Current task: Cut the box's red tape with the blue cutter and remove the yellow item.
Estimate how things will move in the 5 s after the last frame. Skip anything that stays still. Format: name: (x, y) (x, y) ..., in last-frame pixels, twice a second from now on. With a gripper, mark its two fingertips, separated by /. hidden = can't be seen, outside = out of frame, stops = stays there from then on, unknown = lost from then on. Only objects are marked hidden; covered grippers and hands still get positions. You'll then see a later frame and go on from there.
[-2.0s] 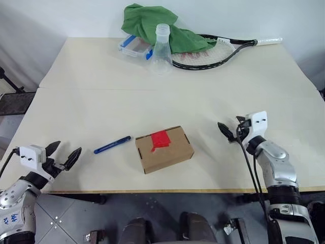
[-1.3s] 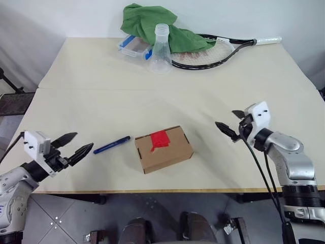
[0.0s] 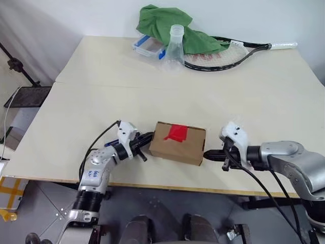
cardboard box with red tape: (178, 143) (186, 146) (195, 149) (201, 151) (201, 149) (202, 147) (198, 147) stops
blue cutter: (122, 140) hidden hidden hidden hidden (132, 136) (127, 137) stops
left gripper: (154, 133)/(154, 135) (162, 130)/(163, 131) (171, 126)/(171, 128) (176, 125)/(176, 127) (181, 122)/(181, 123) (169, 110)/(169, 111) (116, 110)/(124, 119) (89, 128)/(99, 142) (103, 129)/(111, 145) (116, 129)/(121, 146) (119, 133)/(121, 141)
right gripper: (204, 154)/(204, 156) (214, 157)/(214, 159) (224, 161)/(224, 162) (232, 160)/(232, 162) (229, 162)/(229, 163) (237, 161)/(237, 163) (248, 118)/(239, 132) (237, 113)/(227, 132) (234, 114)/(224, 134) stops

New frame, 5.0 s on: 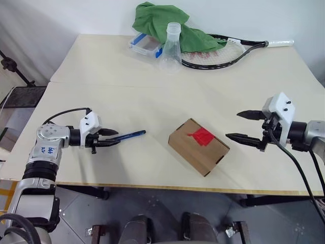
blue cutter: (127, 137) (127, 139) (121, 147) (125, 165) (129, 167) (130, 167) (130, 167) (131, 165) (133, 149) (136, 123) (143, 121)
left gripper: (119, 133)/(121, 141) (119, 137)/(120, 143) (113, 145)/(113, 150) (117, 164)/(117, 169) (121, 166)/(121, 171) (122, 166)/(122, 171) (122, 166)/(122, 171) (122, 164)/(122, 169) (123, 150)/(125, 154) (125, 126)/(128, 131) (134, 123)/(137, 128)
right gripper: (237, 114)/(225, 135) (231, 109)/(219, 130) (210, 103)/(201, 127) (156, 143)/(156, 153) (148, 155)/(147, 158) (146, 162)/(145, 166) (139, 163)/(139, 167) (134, 161)/(134, 165) (150, 140)/(151, 143) (163, 112)/(164, 115) (155, 109)/(157, 111)

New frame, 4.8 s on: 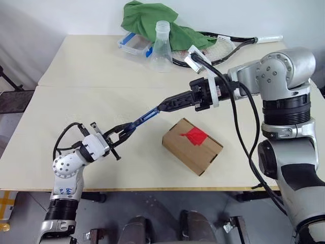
cardboard box with red tape: (192, 146) (193, 146) (193, 146) (195, 147) (196, 147) (198, 147) (199, 147) (202, 147) (202, 148) stops
blue cutter: (142, 120) (144, 123) (146, 125) (163, 112) (184, 96) (204, 81) (212, 99) (217, 117) (219, 123) (222, 127) (225, 129)
left gripper: (133, 123)/(136, 128) (137, 124)/(140, 129) (142, 125)/(145, 130) (151, 124)/(156, 133) (163, 123)/(171, 138) (174, 123)/(185, 143) (184, 130)/(189, 138) (191, 142)/(192, 144) (191, 140)/(191, 142) (192, 136)/(192, 138) (196, 135)/(196, 137)
right gripper: (157, 107)/(158, 109) (153, 113)/(155, 115) (150, 119)/(151, 121) (167, 107)/(168, 110) (188, 93)/(189, 95) (209, 79)/(210, 81) (216, 97)/(216, 100) (220, 115)/(220, 119) (222, 120)/(221, 124) (224, 124)/(223, 128) (228, 126)/(227, 130)

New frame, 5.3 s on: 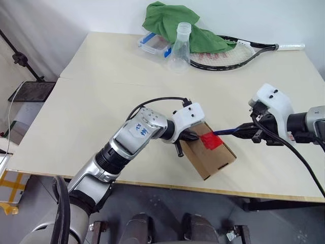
cardboard box with red tape: (207, 149) (208, 149) (205, 148) (199, 142) (194, 139) (194, 139) (194, 139) (184, 139) (180, 139) (183, 139) (184, 139)
blue cutter: (230, 132) (244, 144) (255, 129) (260, 123) (261, 133) (263, 137) (266, 142) hidden hidden (266, 143) (266, 142)
left gripper: (199, 136)/(199, 138) (199, 137)/(199, 139) (197, 135)/(197, 137) (190, 125)/(190, 127) (182, 123)/(182, 125) (176, 131)/(176, 133) (171, 140)/(171, 141) (167, 133)/(167, 135) (165, 132)/(165, 134) (163, 131)/(163, 133) (167, 124)/(167, 126)
right gripper: (234, 129)/(232, 133) (248, 142)/(246, 146) (263, 126)/(262, 130) (267, 122)/(266, 126) (254, 130)/(253, 133) (233, 129)/(233, 132) (213, 129)/(213, 131) (201, 136)/(201, 138) (198, 138)/(198, 140) (201, 133)/(201, 135) (200, 127)/(200, 128)

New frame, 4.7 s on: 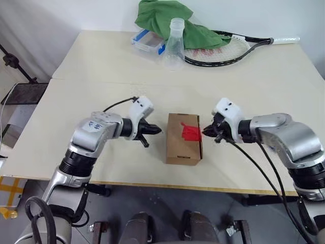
cardboard box with red tape: (184, 139) (184, 140) (185, 140) (188, 140) (189, 141) (187, 141) (186, 141) (185, 141) (188, 135) (194, 128) (193, 130)
blue cutter: (266, 143) (266, 142) (266, 142) (266, 142) (265, 142) (263, 140) (261, 139) (261, 138) (261, 138) (258, 136) (258, 136)
left gripper: (161, 130)/(161, 131) (170, 121)/(170, 123) (177, 119)/(177, 121) (180, 121)/(180, 123) (182, 123)/(182, 125) (180, 124)/(180, 126) (179, 124)/(179, 126) (179, 126)/(179, 128) (177, 123)/(177, 125) (166, 125)/(166, 127) (170, 120)/(170, 122)
right gripper: (202, 131)/(202, 133) (199, 124)/(199, 125) (200, 123)/(200, 124) (204, 129)/(204, 131) (209, 138)/(209, 139) (204, 134)/(204, 135) (198, 130)/(198, 131) (197, 130)/(197, 132) (201, 123)/(201, 125) (204, 104)/(204, 106) (202, 105)/(202, 108)

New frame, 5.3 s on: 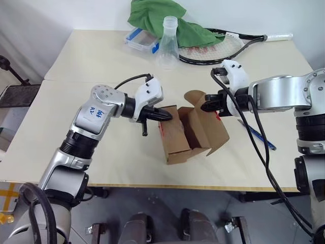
cardboard box with red tape: (192, 131) (190, 138) (189, 143) (191, 139) (191, 137) (190, 137) (190, 137) (198, 133) (207, 130) (204, 134) (201, 139)
blue cutter: (258, 135) (261, 138) (265, 140) (265, 140) (265, 140) (265, 139) (264, 139) (264, 138) (263, 138) stops
yellow and white item: (176, 128) (174, 131) (175, 134) (175, 132) hidden (169, 133) (167, 134) hidden hidden hidden hidden
left gripper: (172, 116)/(172, 118) (160, 129)/(160, 131) (151, 137)/(151, 138) (155, 120)/(155, 121) (168, 122)/(168, 124) (159, 135)/(159, 137) (149, 141)/(149, 143) (159, 126)/(159, 128) (169, 110)/(169, 112) (180, 118)/(180, 120) (192, 132)/(192, 134)
right gripper: (201, 106)/(201, 108) (204, 118)/(204, 120) (206, 128)/(206, 130) (207, 123)/(207, 125) (207, 119)/(207, 121) (208, 117)/(208, 119) (209, 115)/(209, 117) (212, 110)/(212, 112) (214, 105)/(215, 107) (209, 109)/(210, 111) (203, 115)/(203, 117)

